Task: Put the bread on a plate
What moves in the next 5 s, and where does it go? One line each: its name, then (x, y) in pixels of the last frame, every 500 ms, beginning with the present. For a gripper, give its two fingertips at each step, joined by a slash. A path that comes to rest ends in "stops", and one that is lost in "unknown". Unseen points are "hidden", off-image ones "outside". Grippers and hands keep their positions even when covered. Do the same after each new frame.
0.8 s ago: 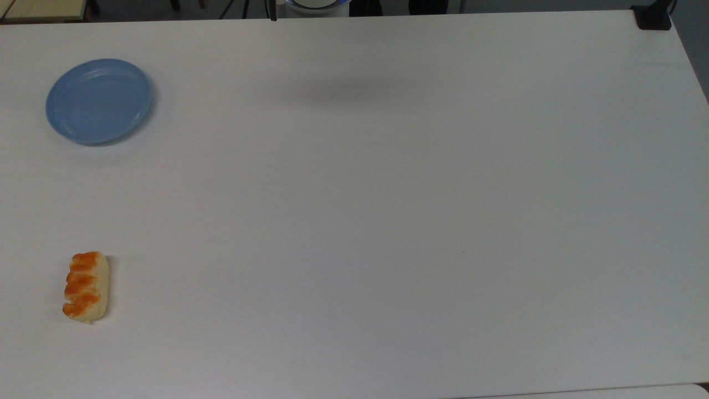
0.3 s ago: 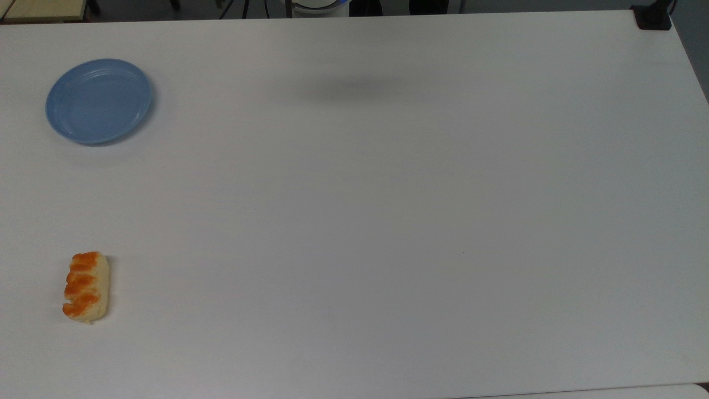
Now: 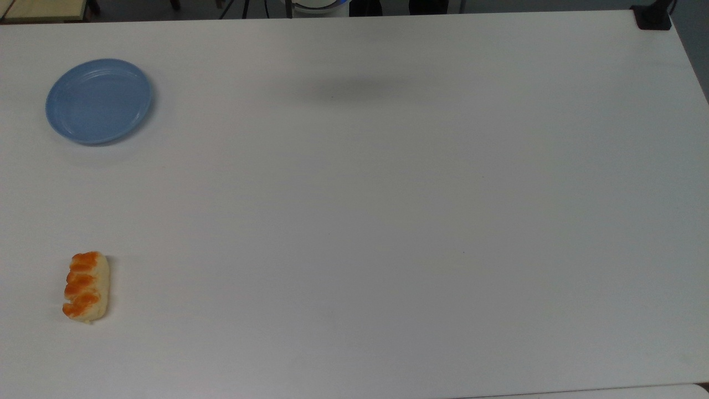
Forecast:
gripper: (222, 4)/(285, 13) (221, 7)/(284, 15) (218, 8)/(281, 16) (202, 13)/(265, 22) (140, 62)/(203, 77) (78, 135)/(142, 151) (49, 190)/(111, 206) (76, 236)/(132, 250) (70, 246)/(123, 262) (66, 253)/(116, 269) (80, 267)/(104, 275)

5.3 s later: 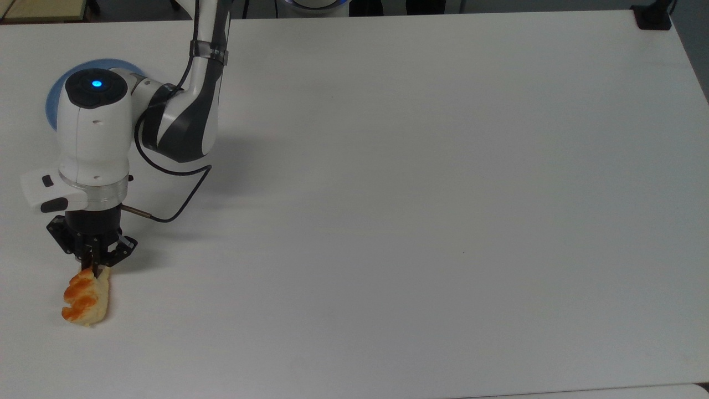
bread roll with orange top: (86, 292) (58, 283) (62, 213) (76, 99) (75, 69) (75, 76) (83, 98) (89, 102) stops
gripper: (87, 270)/(97, 274) (64, 261)/(70, 263) (63, 192)/(69, 194) (78, 64)/(84, 65) (68, 40)/(74, 41) (70, 57)/(75, 58) (78, 81)/(82, 82) (74, 81)/(90, 84) (60, 73)/(97, 80) (58, 25)/(113, 38) (140, 28)/(197, 46)

